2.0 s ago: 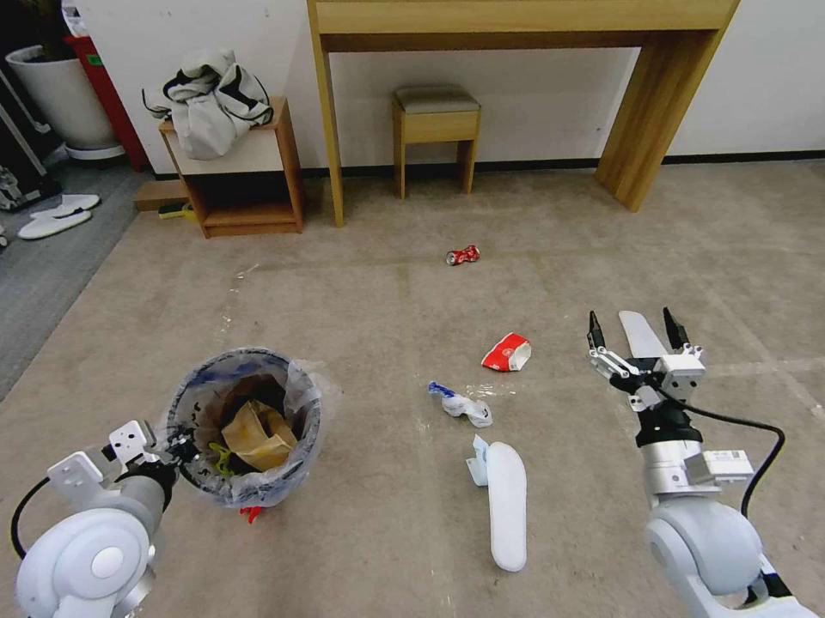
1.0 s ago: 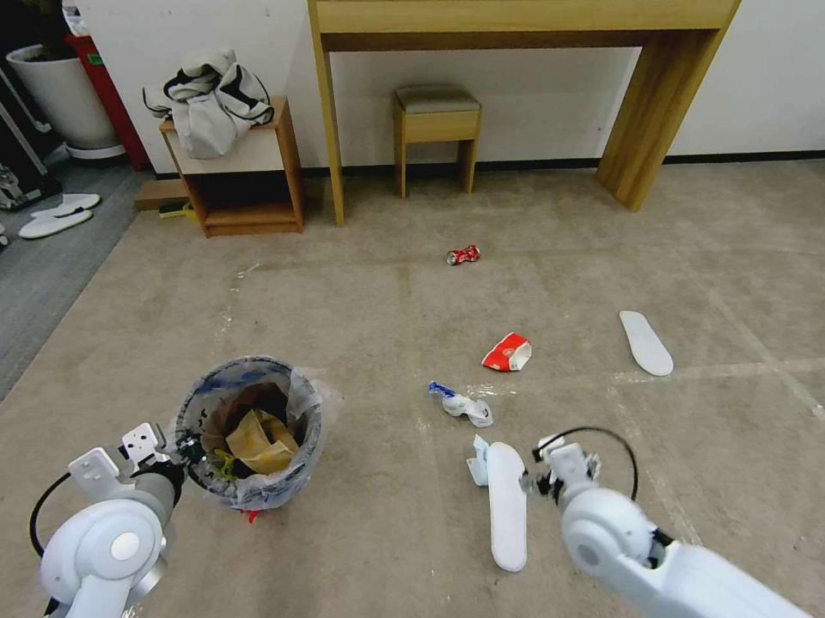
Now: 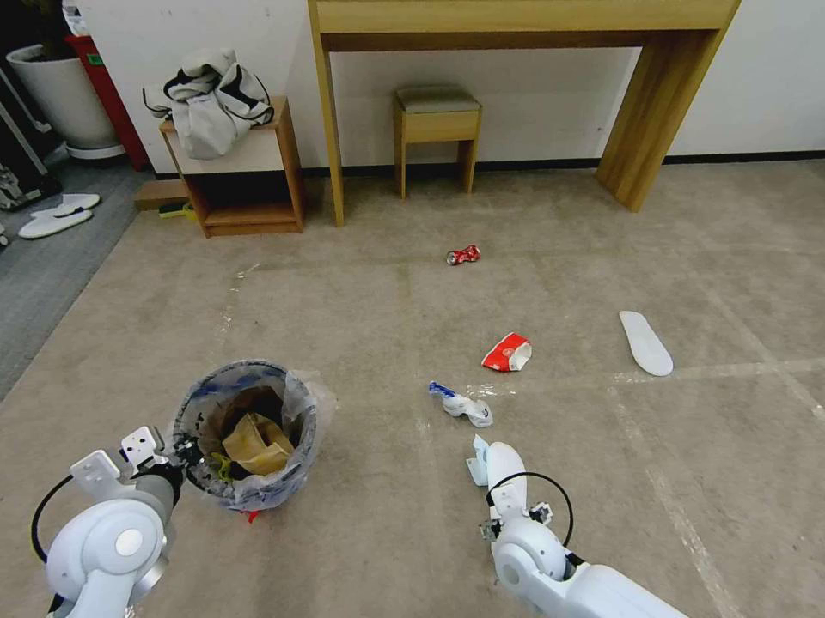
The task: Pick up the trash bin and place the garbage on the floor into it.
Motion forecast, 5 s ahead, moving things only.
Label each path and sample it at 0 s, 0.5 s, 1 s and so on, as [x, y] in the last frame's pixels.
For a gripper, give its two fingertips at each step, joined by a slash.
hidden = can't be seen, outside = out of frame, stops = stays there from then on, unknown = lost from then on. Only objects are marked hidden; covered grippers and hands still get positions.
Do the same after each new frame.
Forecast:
trash bin with plastic liner: [246, 436] [245, 437] [246, 439] [247, 440] [247, 439] [255, 432] [276, 425] [288, 425] stops
white slipper: [507, 506] [507, 506] [507, 506] [510, 505] [516, 492] [521, 398] [475, 253] [366, 222] [263, 272] [266, 335] [269, 362]
robot's left gripper: [195, 442]/[195, 442] [195, 443]/[195, 443] [195, 445]/[196, 445] [196, 447]/[196, 447] [196, 445]/[196, 445] [202, 437]/[202, 437] [235, 426]/[235, 425] [240, 425]/[240, 425] stops
robot's right gripper: [532, 505]/[487, 520] [518, 503]/[473, 515] [526, 495]/[486, 506] [520, 493]/[495, 500] [511, 494]/[510, 494] [531, 393]/[531, 393] [494, 248]/[493, 248] [343, 216]/[343, 216] [272, 288]/[272, 288] [277, 340]/[276, 340] [278, 369]/[278, 369]

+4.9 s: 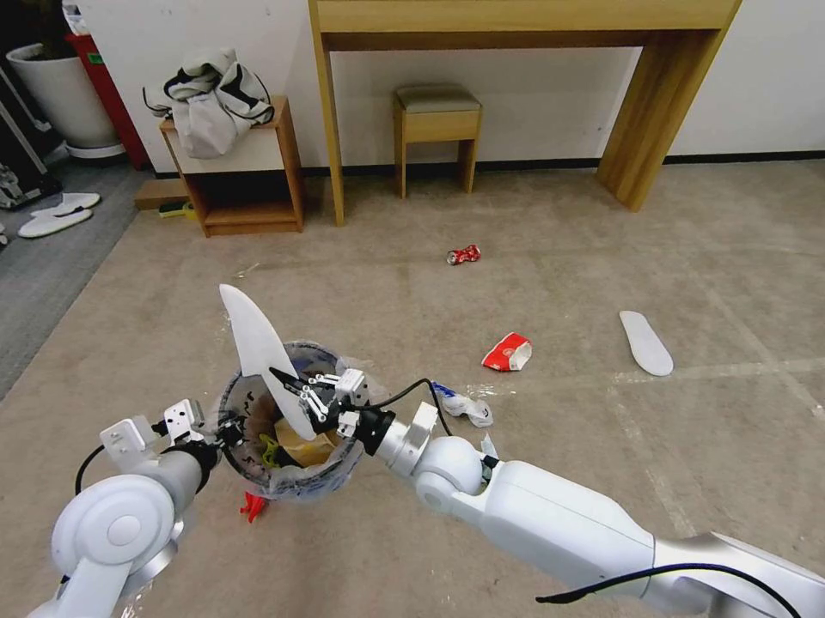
trash bin with plastic liner: [290, 422] [290, 417] [290, 416] [290, 415] [290, 413] [288, 415] [277, 420] [262, 425] [253, 429] [249, 434] [250, 436]
white slipper: [266, 360] [284, 370] [286, 375] [288, 381] [290, 386] [289, 387] [280, 393] [267, 400] [258, 404] [253, 411] [254, 413]
robot's left gripper: [243, 422]/[243, 422] [242, 417]/[242, 417] [241, 417]/[241, 417] [241, 415]/[242, 415] [241, 414]/[241, 414] [240, 416]/[241, 416] [237, 418]/[237, 418] [211, 423]/[211, 423] [194, 430]/[194, 430] [195, 435]/[195, 434] [196, 437]/[197, 437]
robot's right gripper: [274, 365]/[274, 365] [295, 378]/[295, 378] [295, 379]/[295, 380] [304, 371]/[294, 382] [317, 359]/[286, 395] [332, 326]/[289, 371] [375, 258]/[327, 296] [561, 133]/[499, 153] [603, 201]/[540, 206] [533, 397]/[482, 407] [538, 454]/[490, 466]

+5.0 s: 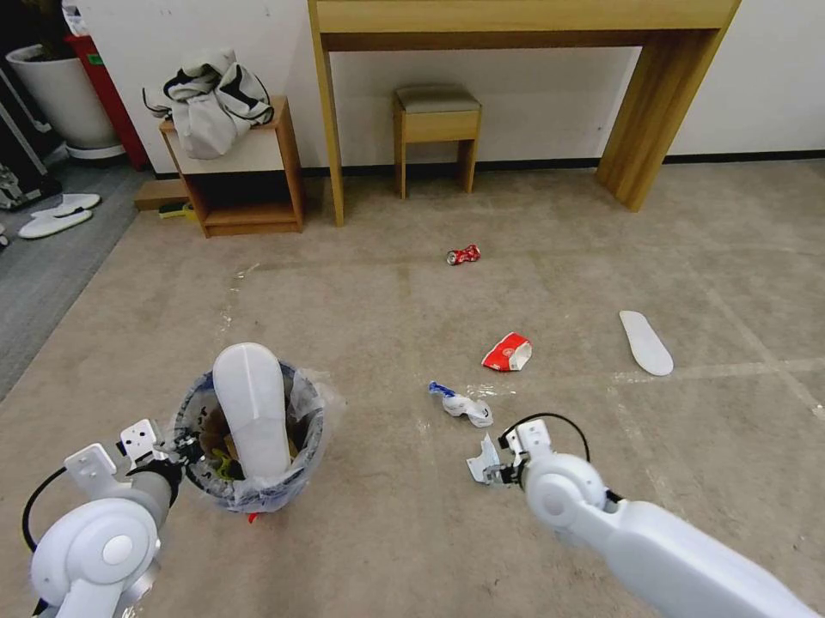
trash bin with plastic liner: [250, 436] [247, 440] [245, 440] [244, 440] [245, 440] [246, 440] [247, 440] [250, 434] [258, 426] [263, 421] [266, 416]
white slipper: [254, 413] [250, 417] [247, 417] [247, 417] [248, 418] [249, 418] [250, 418] [253, 411] [262, 401] [268, 394] [269, 389]
light blue face mask: [483, 462] [483, 462] hidden hidden hidden hidden [488, 458] [475, 359] [390, 249] [316, 269] [271, 359]
robot's left gripper: [196, 437]/[197, 437] [193, 441]/[193, 441] [191, 442]/[191, 442] [190, 442]/[190, 442] [191, 443]/[191, 442] [192, 443]/[193, 443] [194, 442]/[194, 442] [195, 438]/[195, 438] [207, 423]/[207, 423] [211, 418]/[212, 418] [213, 414]/[213, 413]
robot's right gripper: [538, 454]/[490, 466] [530, 464]/[488, 474] [504, 458]/[465, 465] [497, 452]/[460, 457] [493, 450]/[465, 454] [494, 452]/[478, 455] [493, 454]/[493, 454] [495, 367]/[495, 367] [399, 219]/[399, 219] [284, 265]/[283, 265] [283, 343]/[283, 343]

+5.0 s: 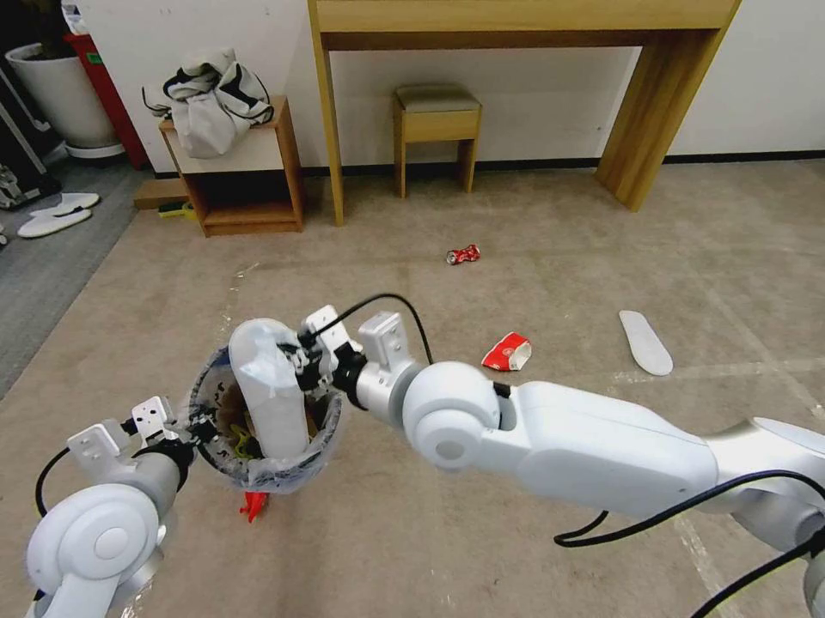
white slipper: [269, 389] [271, 385] [277, 387] [284, 390] [289, 392] [290, 391] [285, 382] [281, 376] [280, 375] [279, 377] [277, 381]
light blue face mask: [271, 359] [264, 407] [269, 410] [273, 413] [277, 417] [277, 420] [277, 429] [275, 434] [274, 432] [272, 434] [269, 439]
robot's right gripper: [283, 343]/[283, 343] [270, 394]/[269, 394] [265, 410]/[265, 410] [277, 403]/[276, 403] [289, 395]/[282, 400] [301, 381]/[267, 408] [303, 356]/[251, 393] [303, 362]/[250, 400] [303, 387]/[250, 426] [303, 359]/[244, 398] [310, 317]/[246, 352]

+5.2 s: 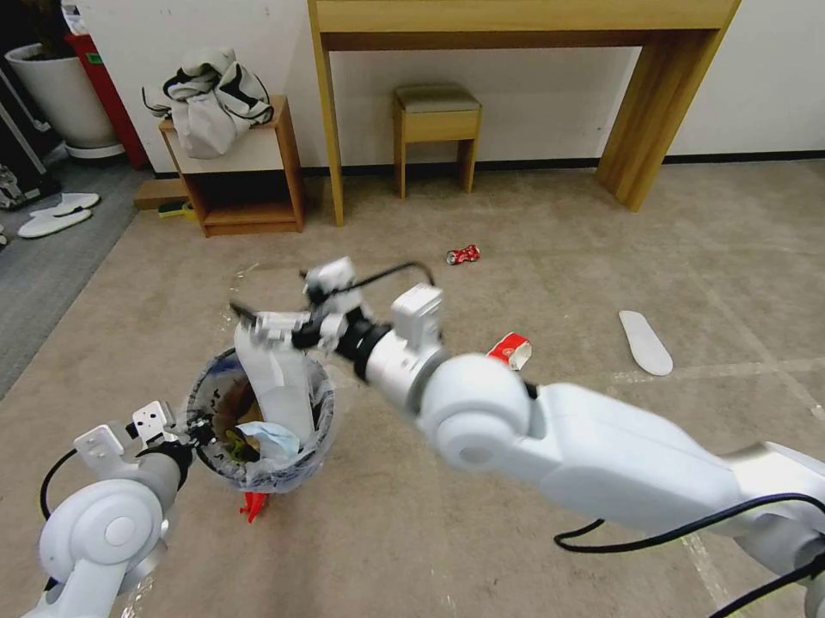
trash bin with plastic liner: [260, 418] [248, 416] [236, 414] [227, 412] stops
white slipper: [276, 382] [265, 378] [254, 373] [246, 371] [243, 372] [239, 373] [238, 375] [237, 376] [242, 373] [241, 375] [241, 381]
light blue face mask: [268, 440] [256, 438] [244, 436] [236, 436] stops
white and blue plastic wrapper: hidden hidden hidden [462, 409] [464, 422] [466, 434] [468, 448] [470, 462] stops
robot's left gripper: [209, 419]/[210, 419] [194, 418]/[194, 418] [183, 411]/[183, 410] [164, 405]/[164, 405] [163, 409]/[163, 409] [158, 411]/[158, 411] [157, 412]/[157, 412] [158, 413]/[158, 413] [165, 411]/[165, 411] stops
robot's right gripper: [306, 269]/[237, 298] [454, 138]/[388, 147] [741, 146]/[655, 148] [721, 245]/[640, 246] [695, 279]/[616, 281] [694, 274]/[615, 278] [692, 275]/[614, 277] [685, 275]/[609, 277] [652, 256]/[580, 263] [581, 244]/[515, 257] [503, 360]/[464, 394]

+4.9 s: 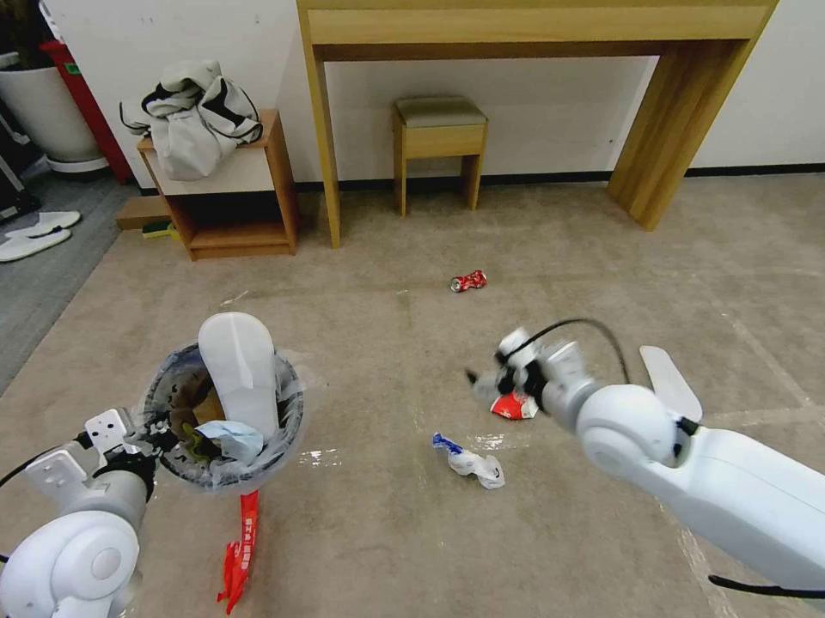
trash bin with plastic liner: [224, 416] [231, 420] [227, 426] [225, 428] [223, 429] [223, 429] [223, 429] [229, 428] [245, 427] [255, 427] [255, 423]
white slipper: [240, 380] [245, 385] [241, 391] [240, 392] [239, 393] [239, 393] [239, 393] [245, 391] [259, 389] [271, 389] [272, 386]
light blue face mask: [231, 439] [237, 444] [235, 449] [232, 451] [231, 452] [231, 452] [231, 452] [238, 452] [255, 452] [264, 452] [265, 449]
white and blue plastic wrapper: [470, 462] [470, 462] [470, 462] [470, 462] [470, 458] [468, 440] [465, 421] [436, 360] [370, 260] [324, 257] [299, 300]
robot's left gripper: [166, 416]/[167, 415] [174, 422]/[174, 422] [171, 429]/[171, 429] [169, 431]/[169, 431] [166, 431]/[167, 431] [166, 431]/[166, 431] [167, 432]/[167, 432] [179, 429]/[179, 429] [191, 432]/[191, 432] [204, 428]/[204, 428] [206, 424]/[206, 424]
robot's right gripper: [513, 333]/[467, 362] [478, 400]/[457, 445] [501, 429]/[483, 471] [501, 445]/[483, 484] [489, 447]/[469, 482] [483, 446]/[469, 470] [477, 452]/[475, 456] [447, 349]/[447, 349] [372, 254]/[371, 254] [334, 265]/[334, 265] [298, 318]/[297, 318]

